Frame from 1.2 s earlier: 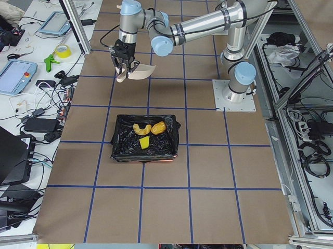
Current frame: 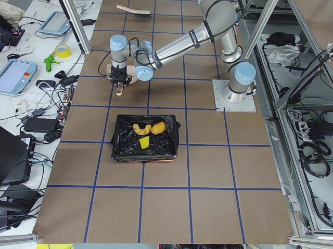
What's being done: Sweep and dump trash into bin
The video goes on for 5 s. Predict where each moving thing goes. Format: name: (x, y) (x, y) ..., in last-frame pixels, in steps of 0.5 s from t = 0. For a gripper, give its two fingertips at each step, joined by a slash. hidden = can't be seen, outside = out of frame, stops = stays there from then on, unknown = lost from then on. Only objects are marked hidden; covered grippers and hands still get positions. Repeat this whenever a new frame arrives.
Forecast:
robot's left gripper: (123, 88)/(118, 88) (124, 88)/(119, 88) (124, 89)/(119, 88) (125, 90)/(120, 89) (125, 90)/(120, 89) (128, 86)/(116, 84) (127, 78)/(116, 70) (141, 73)/(134, 65) (148, 65)/(142, 57) (150, 46)/(147, 37) (150, 43)/(151, 32)

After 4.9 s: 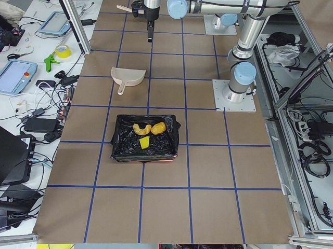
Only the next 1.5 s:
robot's left gripper: (150, 42)/(150, 32) (151, 45)/(152, 34) (153, 47)/(153, 36) (154, 47)/(154, 37)

